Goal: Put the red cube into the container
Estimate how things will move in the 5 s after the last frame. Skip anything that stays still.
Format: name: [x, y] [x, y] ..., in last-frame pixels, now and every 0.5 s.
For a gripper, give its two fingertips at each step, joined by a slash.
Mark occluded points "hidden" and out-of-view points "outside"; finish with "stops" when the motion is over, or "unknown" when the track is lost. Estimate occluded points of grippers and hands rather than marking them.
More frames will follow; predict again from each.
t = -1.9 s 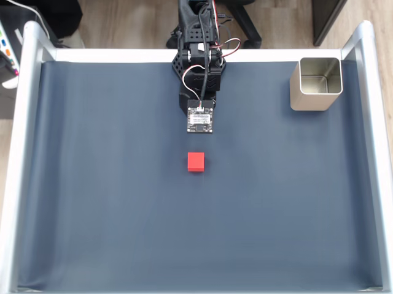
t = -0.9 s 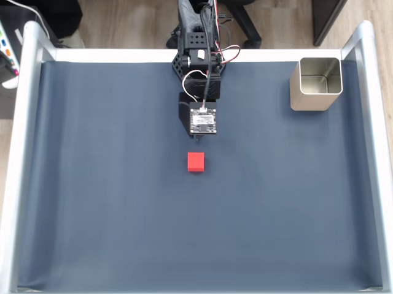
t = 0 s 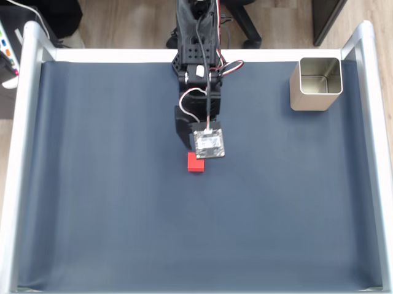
red cube: [196, 162] hidden hidden hidden hidden hidden [219, 162] [274, 117] [304, 90] [317, 75] [324, 71]
gripper: [192, 149]/[204, 149] [181, 155]/[206, 155] [179, 164]/[204, 166] [185, 167]/[209, 168] [186, 167]/[200, 167] [187, 166]/[198, 166] [212, 164]/[224, 163] [265, 123]/[275, 116] [298, 95]/[305, 86] [309, 74]/[314, 64] [316, 77]/[321, 67]

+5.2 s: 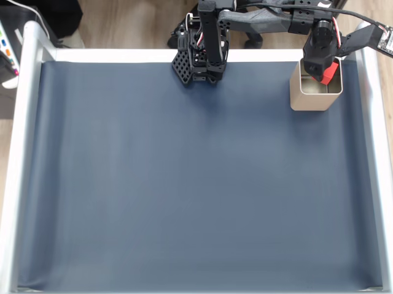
red cube: [325, 72] [326, 72] [325, 73] [325, 75] [319, 78] [308, 85] stops
gripper: [317, 77]/[322, 68] [317, 77]/[323, 68] [316, 79]/[322, 68] [316, 80]/[322, 69] [315, 82]/[322, 70] [316, 83]/[323, 70] [318, 84]/[322, 77] [314, 107]/[314, 107] [242, 151]/[242, 151] [204, 149]/[204, 149] [202, 147]/[202, 147]

